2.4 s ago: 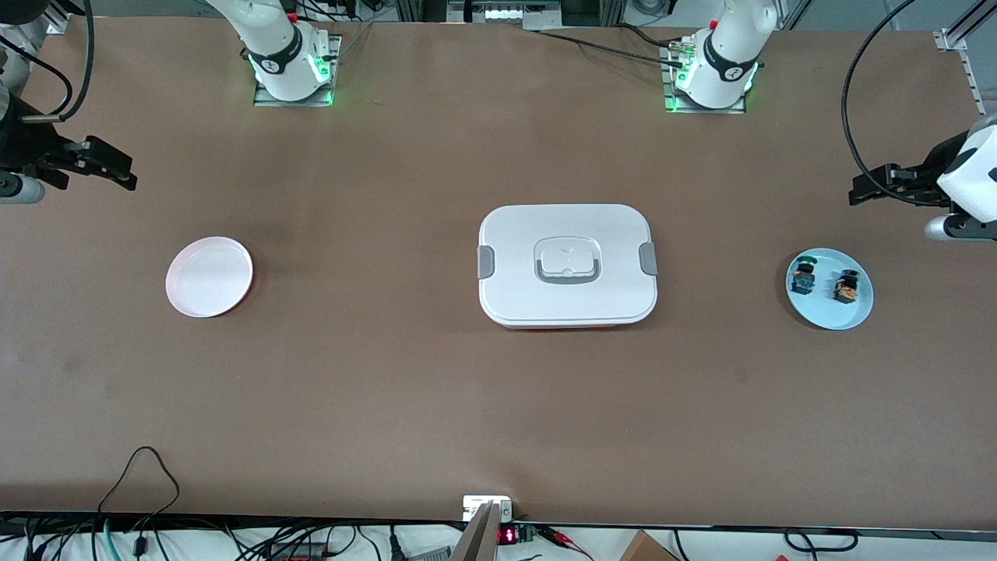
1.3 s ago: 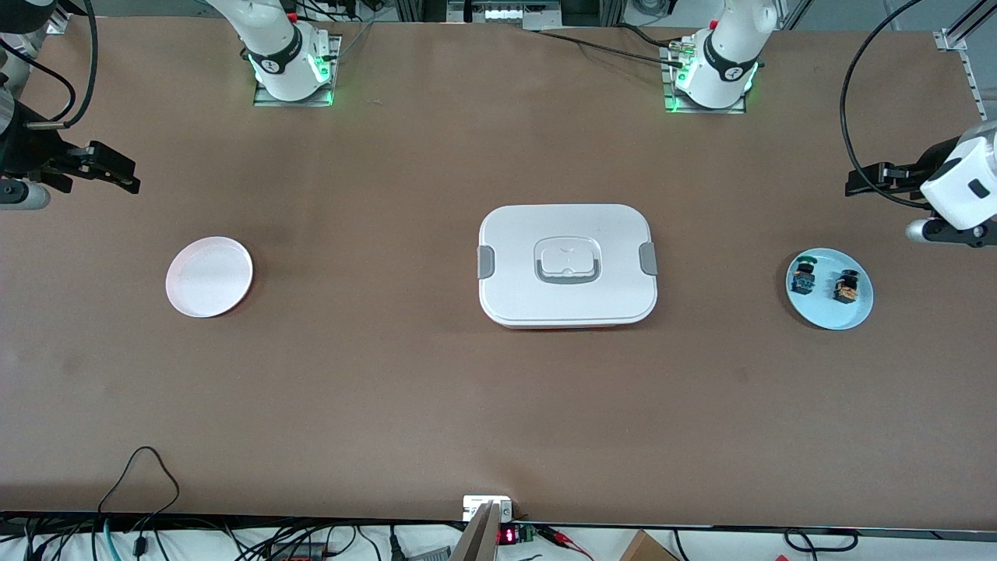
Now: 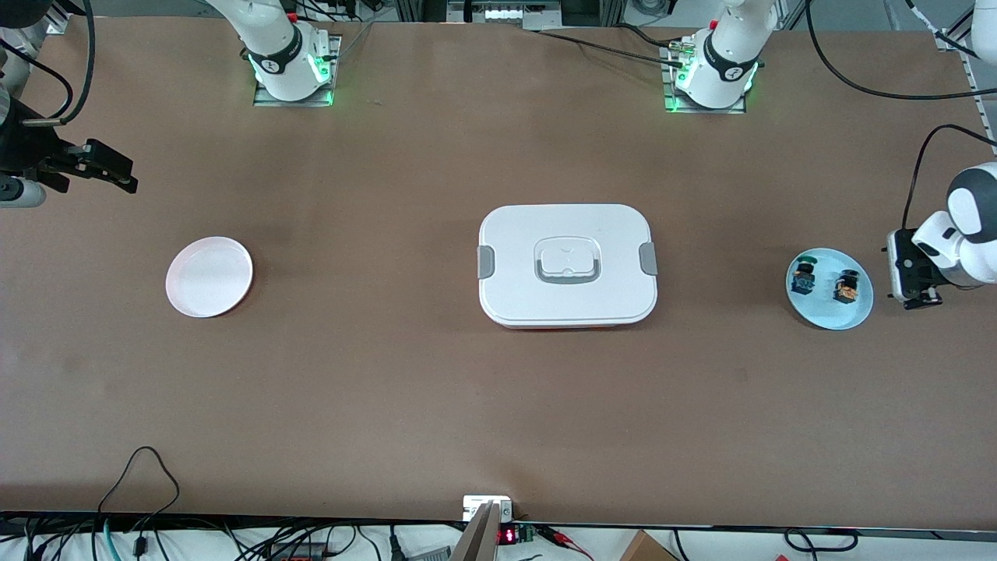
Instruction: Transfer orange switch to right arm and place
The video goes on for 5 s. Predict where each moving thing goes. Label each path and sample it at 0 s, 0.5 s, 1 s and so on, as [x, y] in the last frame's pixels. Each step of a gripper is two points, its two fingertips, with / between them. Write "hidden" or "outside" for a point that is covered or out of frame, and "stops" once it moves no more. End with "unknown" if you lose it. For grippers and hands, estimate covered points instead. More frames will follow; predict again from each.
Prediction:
orange and black switch: [846, 287] [846, 287] [846, 287] [846, 287] [845, 290] [835, 287] [791, 280] [718, 276] [584, 249] [432, 207] [370, 190]
robot's left gripper: [887, 253]/[892, 295] [867, 265]/[861, 304] [856, 268]/[849, 305] [851, 271]/[844, 308] [849, 277]/[843, 305] [841, 276]/[836, 304] [805, 264]/[797, 293] [714, 258]/[707, 294] [581, 219]/[573, 266] [409, 178]/[410, 229] [350, 152]/[358, 204]
robot's right gripper: [68, 186]/[131, 188] [71, 188]/[133, 189] [71, 189]/[133, 190] [71, 189]/[132, 190] [68, 189]/[129, 190] [69, 192]/[130, 194] [63, 193]/[123, 197] [89, 184]/[139, 183] [158, 167]/[188, 155] [232, 170]/[237, 153] [272, 176]/[256, 168]

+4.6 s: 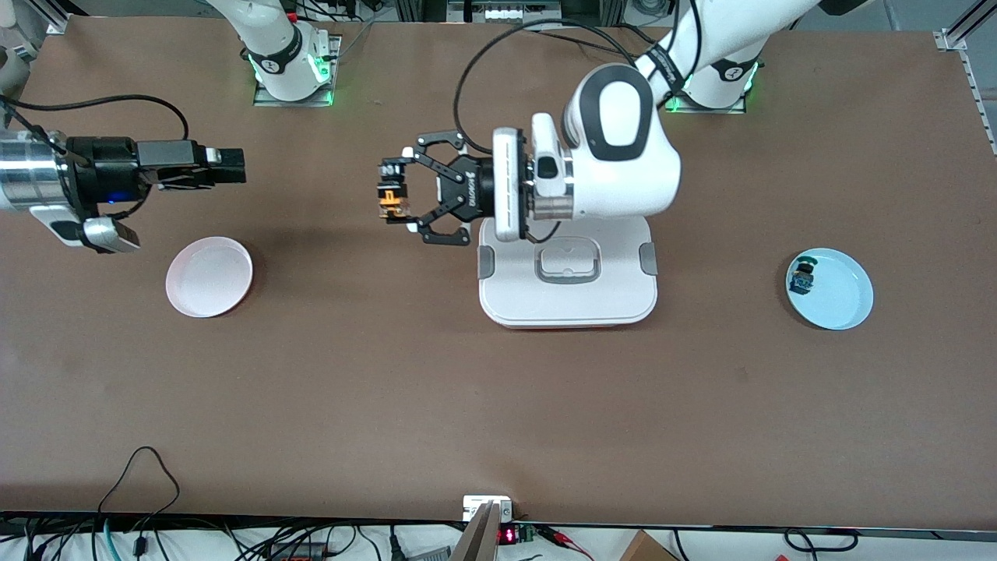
orange and black switch: [391, 195] [362, 188] [335, 182] [334, 184] [334, 186] [333, 187] [333, 187] [335, 187] [335, 187] [321, 192] [305, 196]
robot's left gripper: [383, 167]/[387, 219] [334, 143]/[344, 196] [322, 152]/[334, 203] [317, 152]/[329, 203] [317, 153]/[329, 203] [317, 153]/[329, 204] [317, 153]/[329, 204] [317, 154]/[329, 205] [317, 154]/[329, 204] [328, 154]/[348, 225] [482, 219]/[485, 301]
robot's right gripper: [245, 174]/[244, 159] [281, 177]/[259, 175] [330, 171]/[309, 179] [344, 175]/[326, 184] [345, 166]/[328, 174] [343, 162]/[325, 169] [344, 172]/[321, 182] [347, 173]/[334, 173] [346, 172]/[335, 172] [346, 175]/[335, 174] [319, 188]/[308, 188]

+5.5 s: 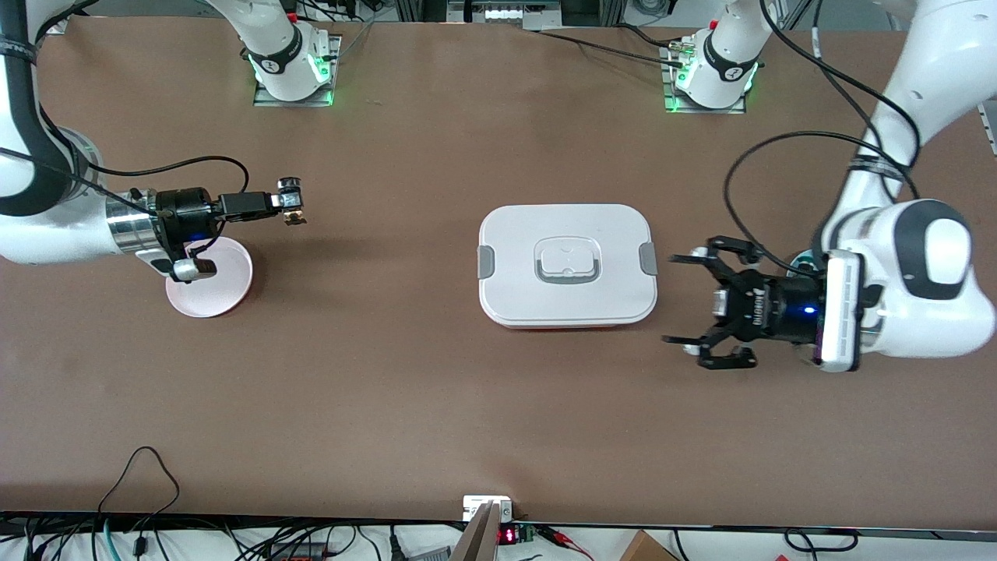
orange and black switch: [291, 201] [266, 219] [225, 230] [201, 249] [205, 258] [209, 268] stops
robot's left gripper: [672, 261]/[666, 335] [759, 241]/[747, 300] [836, 243]/[828, 299] [918, 238]/[938, 300] [905, 244]/[962, 297] [868, 244]/[937, 281] [860, 232]/[929, 260] [850, 215]/[918, 222] [846, 212]/[910, 209] [846, 208]/[910, 205] [845, 204]/[909, 200]
robot's right gripper: [301, 202]/[300, 199] [263, 221]/[272, 213] [218, 232]/[228, 220] [190, 258]/[200, 243] [193, 278]/[202, 262] [202, 282]/[209, 266] [205, 281]/[212, 263] [190, 293]/[206, 256] [155, 304]/[179, 263] [132, 293]/[177, 263] [153, 252]/[202, 246]

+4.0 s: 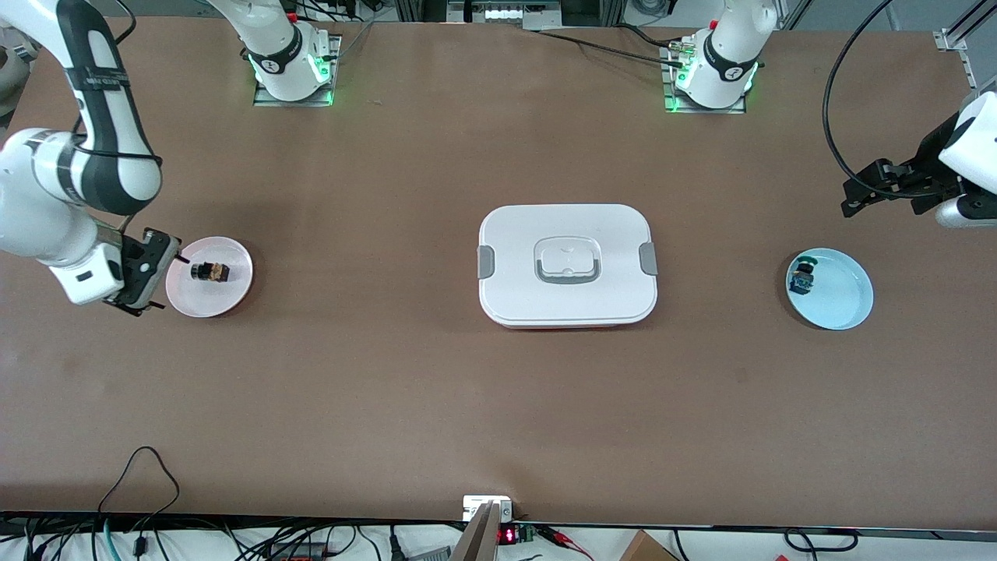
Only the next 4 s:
robot's right gripper: [158, 303]/[181, 262] [132, 294]/[174, 262] [150, 256]/[199, 249] [105, 229]/[163, 226] [44, 215]/[106, 217] [36, 204]/[99, 208] [33, 191]/[97, 195] [34, 187]/[99, 191] [42, 188]/[107, 191]

